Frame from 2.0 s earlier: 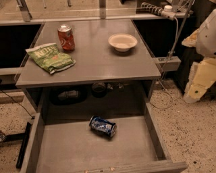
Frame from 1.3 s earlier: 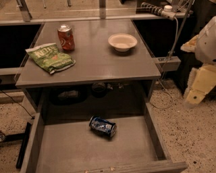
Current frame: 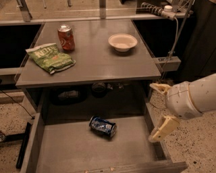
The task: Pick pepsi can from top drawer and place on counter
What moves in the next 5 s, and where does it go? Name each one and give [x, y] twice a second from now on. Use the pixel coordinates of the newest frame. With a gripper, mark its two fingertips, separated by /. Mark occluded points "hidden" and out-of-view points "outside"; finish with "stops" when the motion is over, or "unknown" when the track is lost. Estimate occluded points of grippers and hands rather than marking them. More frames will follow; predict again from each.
blue pepsi can: [103, 126] [103, 126] [103, 126] [103, 126] [103, 126] [103, 126] [103, 126] [103, 126] [103, 126] [103, 123] [104, 121]
gray wooden drawer: [98, 131] [98, 131] [98, 131] [98, 131] [98, 131] [98, 131] [98, 131] [98, 131] [98, 130] [97, 127] [97, 124]
robot gripper: [151, 85]/[151, 140] [148, 86]/[149, 140] [142, 89]/[141, 139] [135, 92]/[130, 137] [129, 97]/[122, 139] [123, 103]/[116, 143] [118, 108]/[110, 147] [115, 113]/[109, 144] [112, 117]/[107, 141] [112, 116]/[107, 137] [112, 116]/[108, 133]

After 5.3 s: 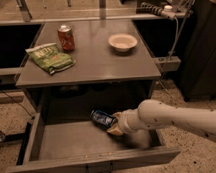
blue pepsi can: [104, 120] [106, 114] [109, 108] [113, 98] [118, 76] [119, 72] [117, 65] [110, 53] [108, 42] [105, 43] [103, 45]
robot gripper: [112, 115]/[108, 131] [115, 109]/[112, 127] [118, 103]/[116, 123] [123, 93]/[121, 114] [130, 71]/[126, 93] [131, 66]/[126, 88] [129, 59]/[124, 81] [121, 51]/[116, 68] [118, 42]/[111, 56] [116, 43]/[108, 56] [113, 45]/[106, 57]

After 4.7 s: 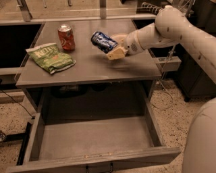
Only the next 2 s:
blue pepsi can: [105, 43] [102, 46] [102, 48] [102, 48] [100, 52]
robot gripper: [115, 43]/[107, 55] [112, 46]/[106, 58] [112, 47]/[106, 59] [111, 47]/[105, 60] [110, 46]/[104, 63]

